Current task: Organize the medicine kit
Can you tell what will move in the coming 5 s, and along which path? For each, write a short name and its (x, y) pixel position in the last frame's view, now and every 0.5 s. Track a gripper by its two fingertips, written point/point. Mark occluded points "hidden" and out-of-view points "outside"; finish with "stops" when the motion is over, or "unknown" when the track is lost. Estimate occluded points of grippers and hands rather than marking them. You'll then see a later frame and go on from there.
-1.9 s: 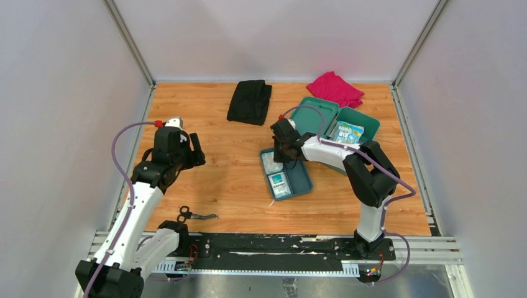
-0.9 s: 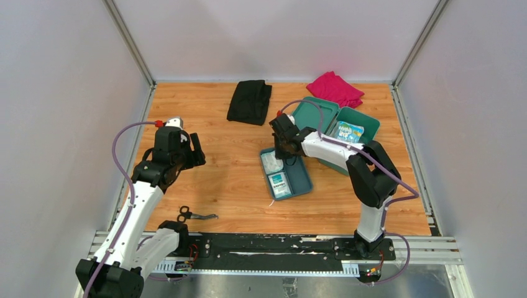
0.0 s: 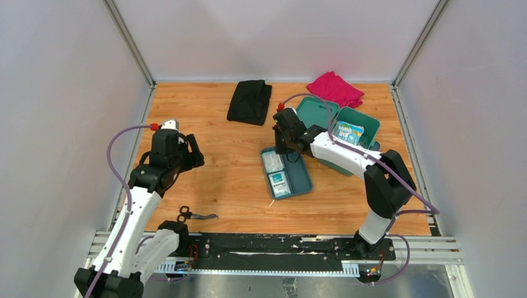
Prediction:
black-handled scissors: (195, 215) (195, 215) (195, 215) (195, 215) (201, 211) (207, 207) (213, 203) (218, 199) (224, 195) (230, 191) (236, 187)
robot's left gripper: (183, 161)/(202, 155) (161, 157)/(182, 147) (155, 160)/(177, 150) (142, 155)/(166, 143) (143, 157)/(168, 145) (148, 162)/(174, 150) (172, 168)/(194, 158) (193, 178)/(213, 169) (193, 175)/(214, 164) (193, 169)/(213, 159) (206, 177)/(224, 169)
robot's right gripper: (275, 150)/(277, 150) (229, 186)/(234, 183) (204, 218)/(210, 205) (197, 222)/(202, 207) (201, 212)/(203, 207) (230, 184)/(232, 183) (241, 187)/(245, 183) (251, 177)/(260, 174) (258, 167)/(269, 162) (279, 166)/(297, 159) (270, 178)/(280, 174)

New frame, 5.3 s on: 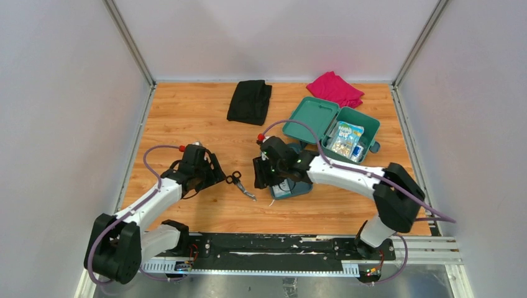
robot's left gripper: (210, 184)/(226, 176) (200, 182)/(216, 174) (195, 184)/(212, 176) (192, 187)/(208, 178) (203, 187)/(219, 179) (217, 186)/(230, 178) (221, 182)/(230, 175) (198, 185)/(210, 176) (192, 190)/(205, 180) (196, 189)/(209, 179) (215, 188)/(225, 180)
robot's right gripper: (255, 186)/(264, 183) (241, 194)/(251, 188) (243, 193)/(252, 187) (242, 191)/(247, 188) (243, 191)/(245, 189) (239, 195)/(241, 194) (238, 196)/(239, 196) (237, 197)/(244, 194) (236, 198)/(242, 194) stops

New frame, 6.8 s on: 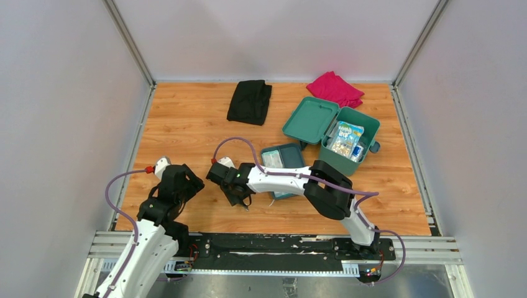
black-handled scissors: (237, 194) (237, 194) (237, 194) (236, 195) (233, 196) (230, 197) (230, 197) (236, 197) (245, 197) stops
robot's left gripper: (187, 191)/(200, 180) (187, 191)/(200, 180) (192, 191)/(205, 181) (210, 193)/(221, 184) (217, 191)/(226, 183) (202, 183)/(213, 175) (185, 178)/(199, 168) (167, 171)/(182, 160) (190, 179)/(203, 169) (215, 187)/(225, 179) (222, 192)/(232, 184)
robot's right gripper: (235, 202)/(240, 199) (236, 202)/(240, 199) (238, 201)/(238, 201) (237, 200)/(237, 200) (233, 201)/(233, 201) (235, 200)/(239, 198) (226, 200)/(235, 195) (228, 197)/(233, 195) (244, 195)/(247, 194) stops

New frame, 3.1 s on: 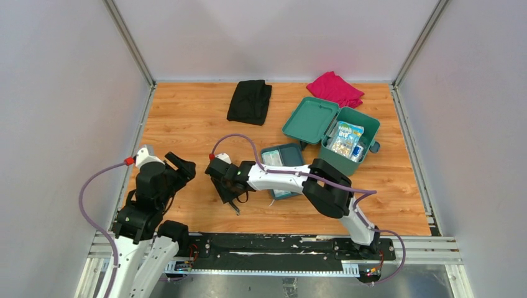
black-handled scissors: (230, 197) (239, 197) (248, 197) (248, 197) (248, 198) (248, 198) (248, 198) (246, 199) stops
robot's left gripper: (179, 173)/(193, 162) (167, 173)/(183, 161) (200, 183)/(213, 174) (217, 187)/(227, 179) (224, 192)/(233, 184) (227, 191)/(236, 184) (219, 187)/(229, 180) (208, 184)/(218, 176) (212, 188)/(222, 180) (223, 193)/(232, 186) (228, 191)/(236, 184)
robot's right gripper: (225, 199)/(234, 194) (230, 197)/(233, 195) (247, 195)/(250, 193) (247, 196)/(250, 194) (246, 196)/(249, 195) (243, 195)/(243, 195) (244, 194)/(251, 191) (244, 197)/(254, 193) (246, 196)/(249, 195) (242, 197)/(245, 196) (240, 198)/(243, 197)

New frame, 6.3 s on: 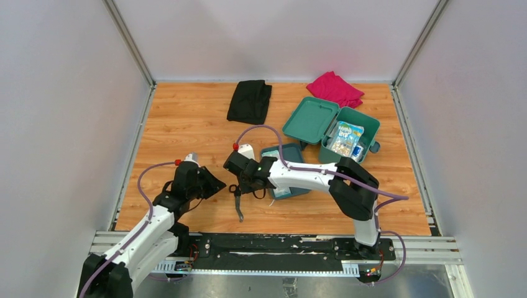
robot's right gripper: (244, 188)/(249, 186) (244, 187)/(250, 185) (246, 187)/(246, 187) (249, 187)/(249, 187) (247, 186)/(247, 186) (243, 184)/(245, 184) (239, 187)/(241, 186) (240, 189)/(242, 188) stops

